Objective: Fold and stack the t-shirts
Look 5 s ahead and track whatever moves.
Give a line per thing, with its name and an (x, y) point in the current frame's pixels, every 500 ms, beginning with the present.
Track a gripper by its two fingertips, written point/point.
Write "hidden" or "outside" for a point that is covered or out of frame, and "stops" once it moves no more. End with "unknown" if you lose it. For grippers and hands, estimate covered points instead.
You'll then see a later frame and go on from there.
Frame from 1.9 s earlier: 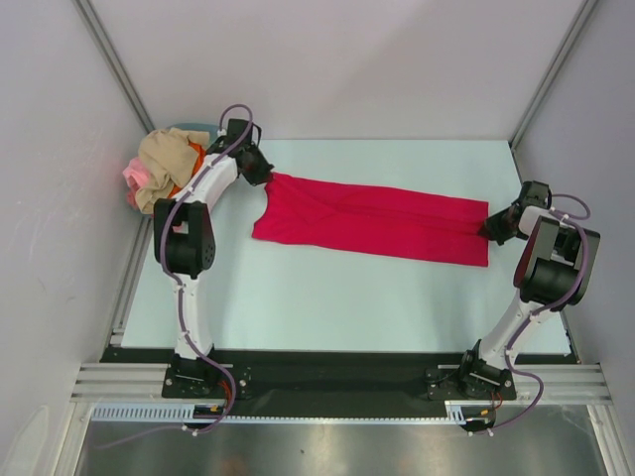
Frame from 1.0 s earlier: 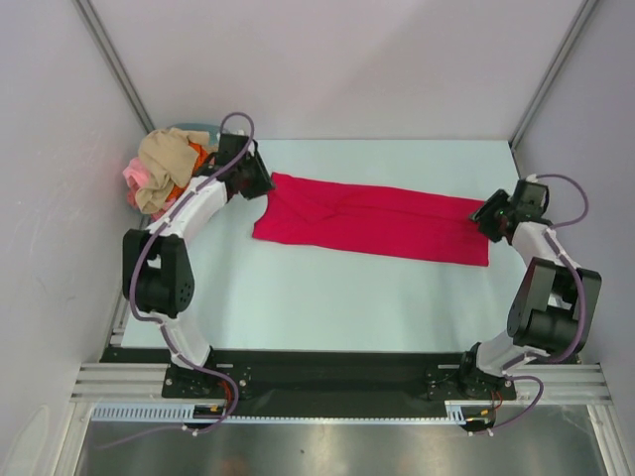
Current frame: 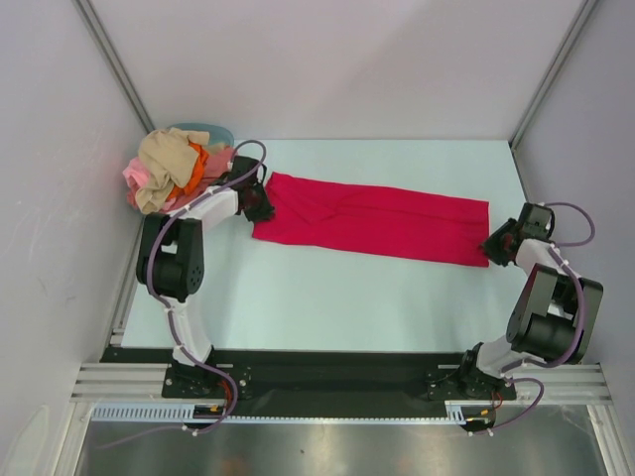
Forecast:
crimson t-shirt: (369, 219) (369, 219) (369, 220) (369, 220) (369, 220) (369, 220) (362, 228) (346, 252) (347, 255) stops
robot's left gripper: (271, 219)/(274, 218) (270, 226)/(273, 225) (260, 227)/(265, 225) (246, 250)/(263, 238) (257, 244)/(267, 232) (260, 236)/(261, 236) (255, 209)/(255, 209) (255, 183)/(256, 182) (231, 190)/(245, 182) (253, 210)/(268, 200) (253, 214)/(266, 204)
robot's right gripper: (480, 247)/(484, 252) (476, 262)/(476, 262) (485, 277)/(487, 279) (446, 249)/(461, 264) (449, 252)/(457, 266) (449, 262)/(449, 262) (420, 288)/(420, 288) (355, 337)/(359, 339) (346, 264)/(364, 267) (359, 195)/(376, 199) (335, 181)/(346, 182)

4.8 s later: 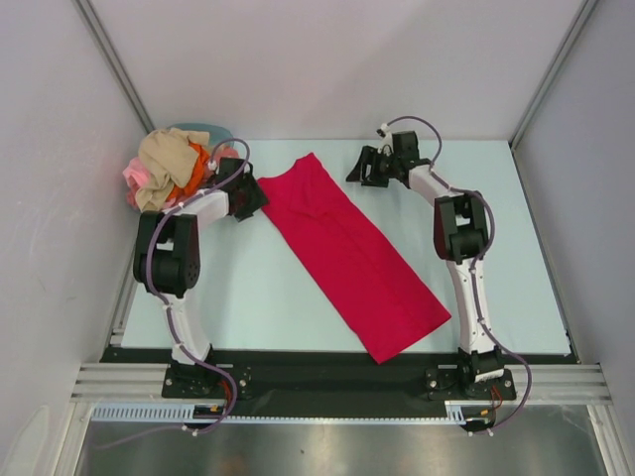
crimson t-shirt: (350, 258) (350, 258) (353, 255) (358, 251) (364, 249) (365, 249) (365, 249) (363, 249) (355, 253) (350, 259) (350, 259)
robot's left gripper: (253, 214)/(267, 204) (254, 204)/(266, 194) (269, 184)/(269, 184) (300, 167)/(304, 164) (274, 187)/(292, 177) (321, 305)/(341, 300) (338, 342)/(354, 335) (350, 341)/(350, 341) (322, 346)/(322, 346) (311, 353)/(311, 353) (312, 353)/(312, 353)
robot's right gripper: (347, 181)/(361, 184) (329, 184)/(336, 185) (342, 184)/(342, 184) (376, 178)/(376, 178) (395, 186)/(408, 193) (414, 252)/(430, 261) (418, 264)/(435, 272) (413, 270)/(430, 278) (383, 298)/(402, 302) (389, 332)/(400, 336) (392, 351)/(405, 355)

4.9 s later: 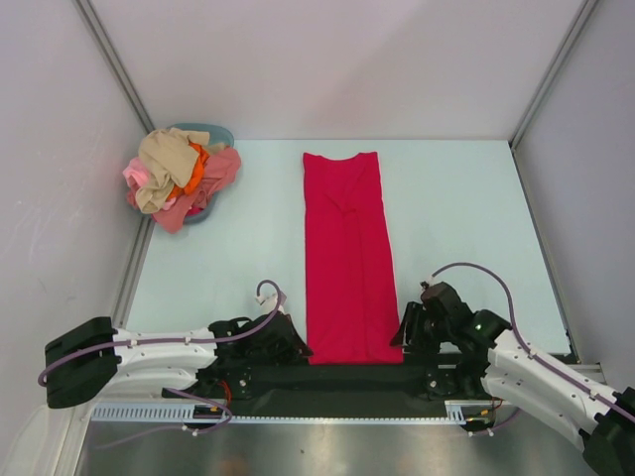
crimson t-shirt: (350, 259) (350, 259) (350, 253) (349, 236) (347, 219) stops
robot's left gripper: (311, 353)/(311, 353) (312, 353)/(312, 353) (317, 342)/(317, 342) (313, 255)/(313, 255) (311, 227)/(311, 227) (312, 217)/(312, 217) (310, 217)/(310, 217) (290, 212)/(303, 204) (325, 227)/(333, 224) (321, 255)/(328, 252) (315, 264)/(322, 261)
robot's right gripper: (391, 345)/(404, 349) (393, 353)/(406, 358) (393, 331)/(393, 331) (392, 262)/(392, 262) (381, 225)/(381, 225) (379, 215)/(379, 215) (380, 214)/(380, 214) (391, 197)/(400, 204) (366, 222)/(370, 224) (375, 254)/(376, 254) (383, 253)/(384, 253)

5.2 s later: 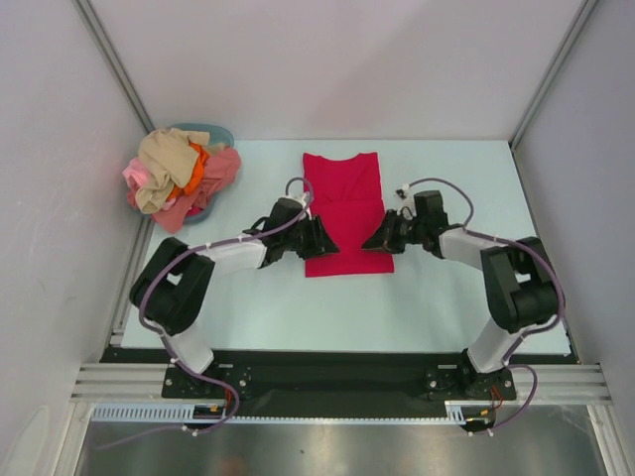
robot's left gripper: (331, 254)/(338, 251) (327, 271)/(333, 268) (313, 272)/(320, 270) (322, 236)/(326, 233) (313, 217)/(317, 212) (304, 215)/(310, 209) (318, 253)/(324, 249) (305, 267)/(314, 262) (300, 293)/(308, 281) (306, 284)/(307, 273) (306, 280)/(306, 271)
robot's right gripper: (363, 247)/(364, 247) (373, 270)/(373, 270) (387, 255)/(388, 255) (366, 221)/(367, 222) (378, 198)/(379, 199) (394, 198)/(395, 199) (370, 247)/(371, 248) (381, 252)/(387, 255) (390, 268)/(401, 281) (389, 267)/(394, 277) (388, 267)/(390, 277)

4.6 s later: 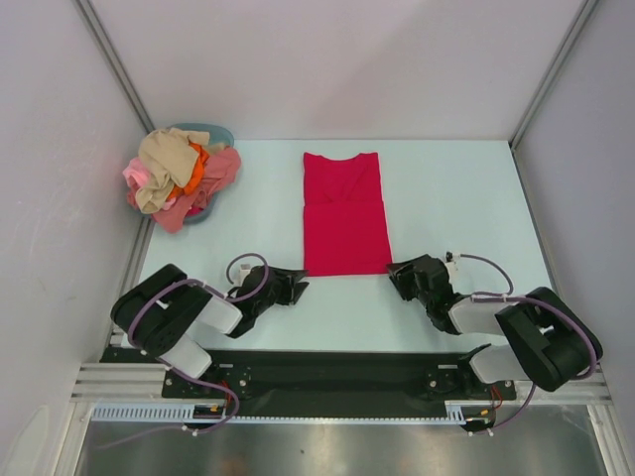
crimson t-shirt: (346, 215) (346, 215) (346, 215) (346, 221) (345, 234) (345, 250) (347, 258) (347, 241) (346, 232) (345, 225) (344, 221)
robot's left gripper: (306, 282)/(307, 272) (306, 279)/(306, 271) (307, 276)/(307, 268) (308, 274)/(308, 269) (306, 276)/(306, 276) (311, 314)/(311, 314) (303, 323)/(303, 323) (301, 258)/(301, 258) (299, 214)/(299, 214) (304, 198)/(304, 198) (302, 192)/(302, 192)
robot's right gripper: (388, 266)/(392, 276) (389, 268)/(391, 276) (389, 267)/(391, 274) (390, 265)/(391, 271) (394, 274)/(394, 274) (395, 308)/(395, 308) (398, 321)/(398, 321) (406, 259)/(406, 259) (392, 203)/(392, 203) (387, 189)/(387, 189) (383, 186)/(383, 186)

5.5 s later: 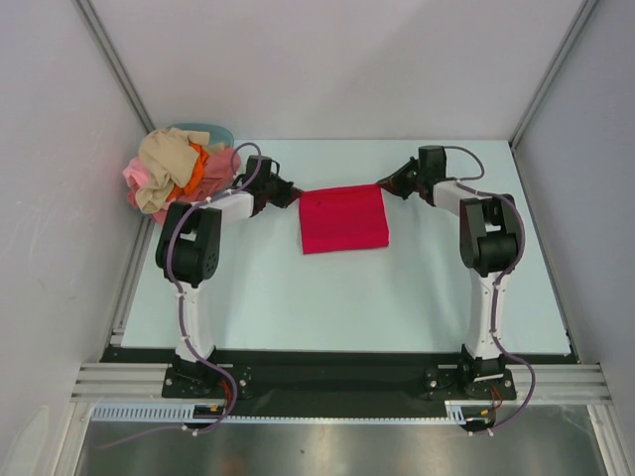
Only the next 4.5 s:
robot's left gripper: (301, 192)/(301, 192) (297, 192)/(301, 186) (299, 180)/(310, 169) (320, 190)/(326, 182) (301, 183)/(311, 174) (339, 224)/(345, 219) (321, 220)/(327, 215) (319, 238)/(325, 234) (321, 221)/(328, 216) (341, 240)/(347, 236)
robot's right gripper: (380, 184)/(380, 184) (380, 173)/(384, 179) (378, 163)/(384, 170) (354, 181)/(354, 181) (384, 179)/(385, 180) (352, 208)/(352, 208) (369, 213)/(369, 214) (351, 240)/(351, 240) (366, 212)/(366, 213) (373, 228)/(373, 228)

